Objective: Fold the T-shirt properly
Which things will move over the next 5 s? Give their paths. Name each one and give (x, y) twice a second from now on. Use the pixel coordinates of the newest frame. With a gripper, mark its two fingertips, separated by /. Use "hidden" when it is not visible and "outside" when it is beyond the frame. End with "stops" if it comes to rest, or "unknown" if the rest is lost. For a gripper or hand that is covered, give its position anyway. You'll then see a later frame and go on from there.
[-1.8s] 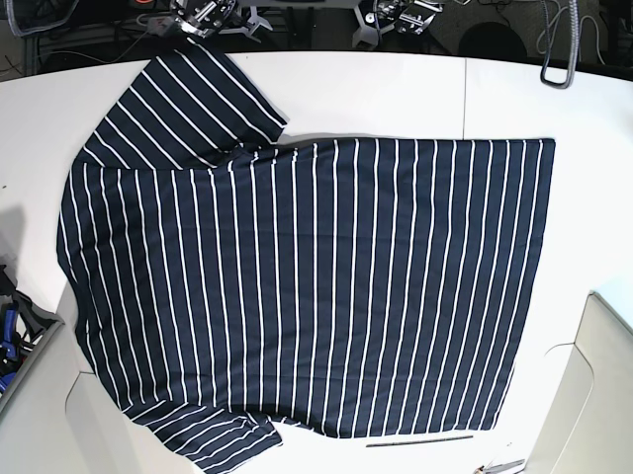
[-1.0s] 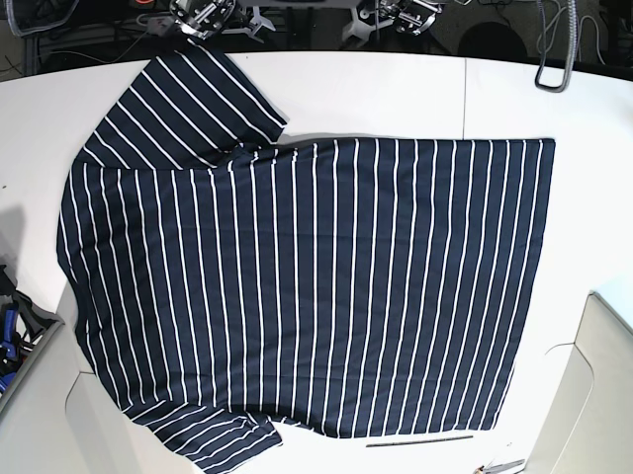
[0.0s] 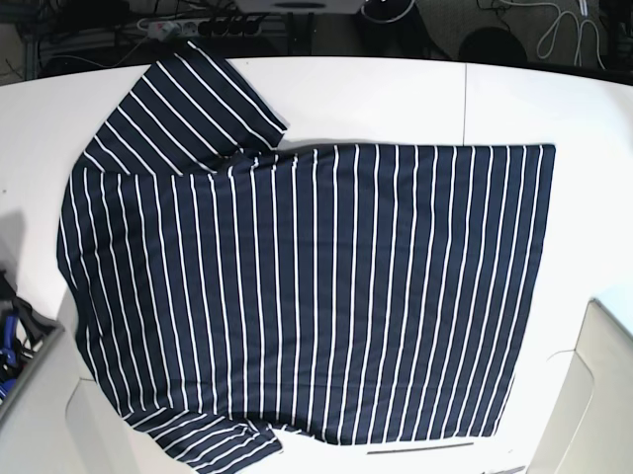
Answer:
robot's left gripper: outside outside (452, 6)/outside (540, 68)/(513, 60) (564, 119)/(531, 108) (570, 146)/(541, 143) (533, 149)/(505, 145) (579, 156)/(552, 155) (551, 157)/(526, 158) (548, 158)/(523, 158) (545, 157)/(522, 157)
robot's right gripper: outside outside outside/(189, 5) (152, 80)/(127, 89) (117, 91)/(91, 94) (114, 94)/(91, 93) (124, 95)/(101, 94) (121, 100)/(97, 98) (128, 106)/(104, 103) (167, 103)/(143, 102) (170, 101)/(150, 101)

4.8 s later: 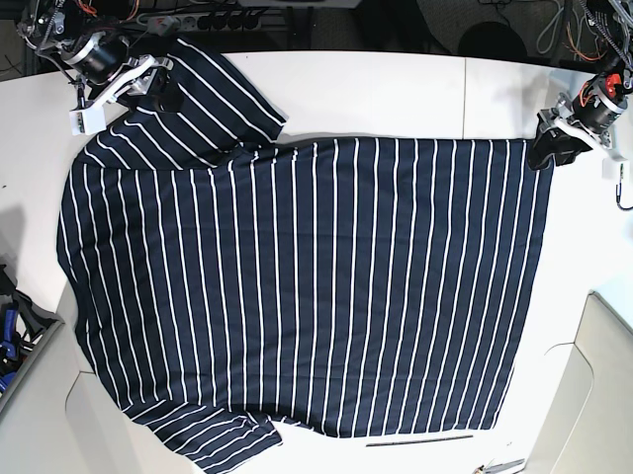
navy white-striped T-shirt: (297, 272) (297, 275) (298, 278) (298, 313) (297, 330) stops
robot's left gripper: (547, 157)/(521, 157) (533, 159)/(531, 159) (556, 190)/(553, 190) (566, 249)/(564, 248) (544, 284)/(541, 284) (530, 298)/(527, 298) (552, 288)/(532, 289) (568, 275)/(543, 283) (558, 261)/(529, 270) (549, 259)/(523, 272) (528, 261)/(520, 264)
robot's right gripper: (173, 102)/(149, 101) (163, 98)/(162, 98) (115, 147)/(114, 147) (99, 231)/(99, 231) (115, 298)/(114, 297) (132, 327)/(131, 327) (145, 321)/(123, 313) (89, 312)/(72, 297) (71, 248)/(55, 233) (94, 251)/(78, 236) (105, 244)/(103, 242)

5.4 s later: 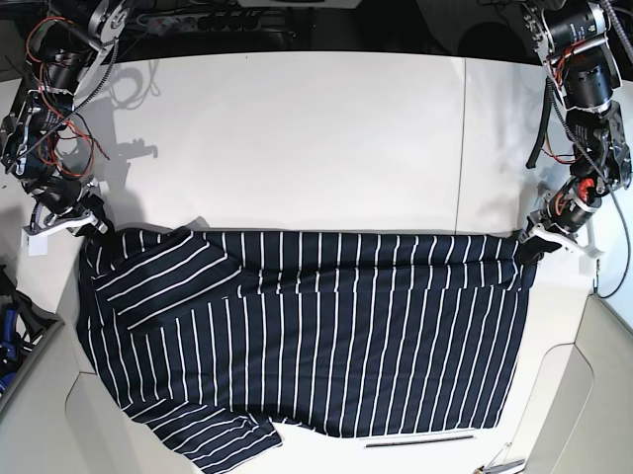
navy white-striped T-shirt: (296, 332) (300, 319) (313, 276) (310, 245) (306, 225) stops
robot's left gripper: (518, 263)/(516, 263) (527, 249)/(525, 249) (563, 201)/(560, 201) (562, 165)/(560, 165) (552, 136)/(549, 136) (569, 140)/(553, 138) (597, 163)/(581, 163) (609, 224)/(588, 224) (573, 278)/(551, 279) (562, 302)/(543, 310) (548, 290)/(529, 297)
robot's right gripper: (107, 244)/(106, 243) (95, 221)/(93, 220) (97, 164)/(96, 164) (89, 122)/(88, 121) (77, 102)/(76, 101) (75, 109)/(56, 101) (8, 184)/outside (0, 262)/outside (52, 307)/(35, 292) (63, 299)/(47, 284) (87, 296)/(70, 280)

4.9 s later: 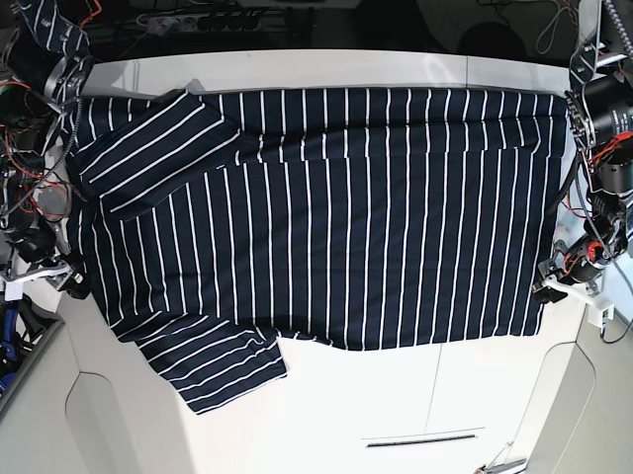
navy white-striped T-shirt: (306, 225) (306, 225) (306, 225) (306, 225) (306, 225) (308, 224) (308, 212) (305, 191) stops
robot's left gripper: (550, 290)/(530, 298) (542, 292)/(522, 300) (533, 298)/(513, 306) (528, 302)/(515, 306) (522, 302)/(520, 303) (540, 314)/(539, 314) (555, 274)/(554, 274) (553, 238)/(551, 237) (546, 228)/(544, 228) stops
robot's right gripper: (82, 296)/(66, 281) (94, 298)/(78, 283) (111, 301)/(95, 286) (141, 301)/(126, 294) (130, 303)/(129, 303) (130, 323)/(129, 323) (125, 279)/(124, 278) (95, 240)/(94, 240) (82, 265)/(55, 259) (89, 308)/(66, 296) (160, 299)/(135, 291)

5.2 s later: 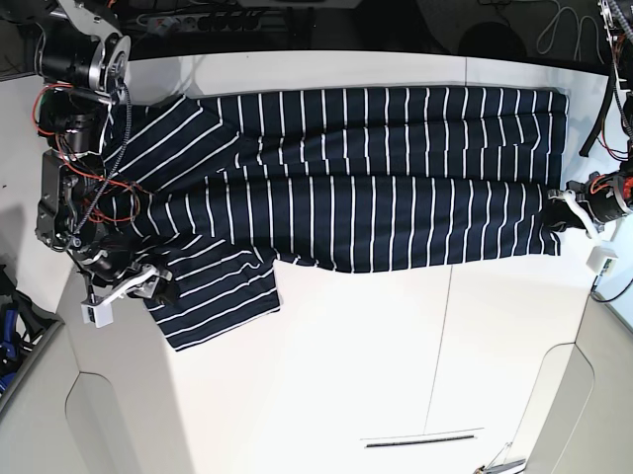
navy white-striped T-shirt: (305, 191) (305, 191) (312, 182) (317, 170) (320, 155) (317, 146) (316, 143) (316, 143) (316, 143) (316, 143) (318, 149)
robot's left gripper: (543, 227)/(542, 227) (551, 229)/(550, 228) (571, 234)/(569, 234) (580, 225)/(579, 224) (580, 190)/(579, 189) (573, 149)/(572, 149) (612, 180)/(598, 180) (605, 138)/(587, 141) (599, 132)/(579, 136) (585, 123)/(566, 127) (553, 130)/(533, 132)
robot's right gripper: (173, 299)/(147, 292) (170, 292)/(169, 291) (174, 283)/(173, 283) (168, 246)/(167, 246) (157, 215)/(155, 215) (131, 165)/(130, 165) (132, 162)/(108, 163) (122, 196)/(122, 196) (147, 174)/(147, 174) (146, 182)/(146, 182) (147, 182)/(146, 182)

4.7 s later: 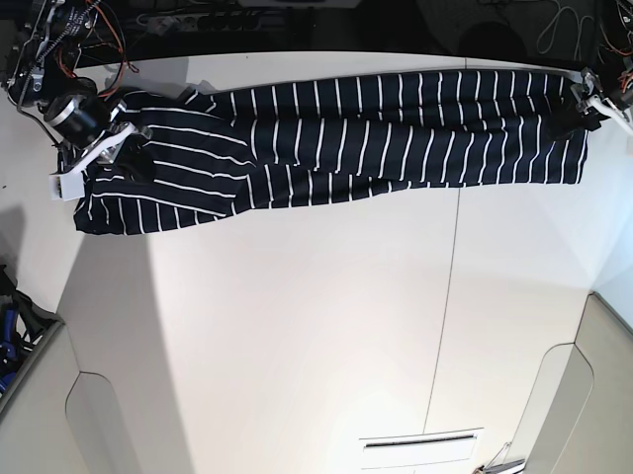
navy white-striped T-shirt: (316, 143) (319, 154) (322, 164) (354, 182) (300, 176) (296, 174) (292, 173) (292, 173) (292, 173) (286, 173) (278, 172)
robot's left gripper: (566, 127)/(547, 131) (544, 132)/(541, 132) (552, 195)/(550, 195) (583, 252)/(579, 252) (433, 210)/(430, 206) (377, 214)/(350, 184) (346, 210)/(320, 182) (349, 208)/(323, 179) (349, 208)/(322, 179) (354, 206)/(327, 178) (420, 236)/(391, 215)
robot's right gripper: (146, 182)/(146, 182) (147, 183)/(147, 183) (109, 212)/(109, 212) (95, 207)/(95, 207) (94, 205)/(94, 205) (96, 204)/(71, 199) (113, 167)/(94, 159) (128, 172)/(111, 164) (151, 186)/(131, 178) (171, 179)/(148, 172) (125, 179)/(124, 179)

